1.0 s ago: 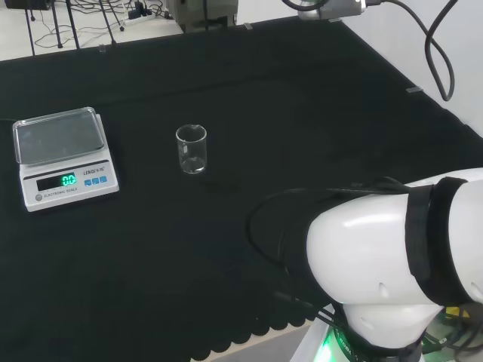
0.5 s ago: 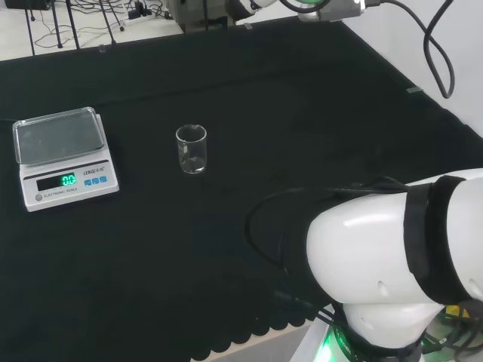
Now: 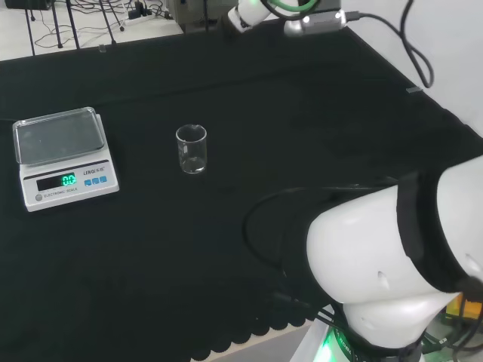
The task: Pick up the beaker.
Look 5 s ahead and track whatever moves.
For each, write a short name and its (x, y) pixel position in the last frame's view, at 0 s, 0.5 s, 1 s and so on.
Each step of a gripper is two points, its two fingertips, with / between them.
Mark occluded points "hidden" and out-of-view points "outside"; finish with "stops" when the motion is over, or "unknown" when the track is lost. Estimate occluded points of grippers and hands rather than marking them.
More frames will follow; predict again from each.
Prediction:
robot gripper: (225, 30)/(237, 9) (210, 57)/(225, 33) (195, 85)/(212, 58) (182, 111)/(202, 81) (181, 132)/(200, 102) (179, 146)/(198, 114) (180, 156)/(198, 124) (181, 161)/(197, 128) (181, 167)/(195, 133) (189, 169)/(192, 138) (192, 168)/(191, 141)

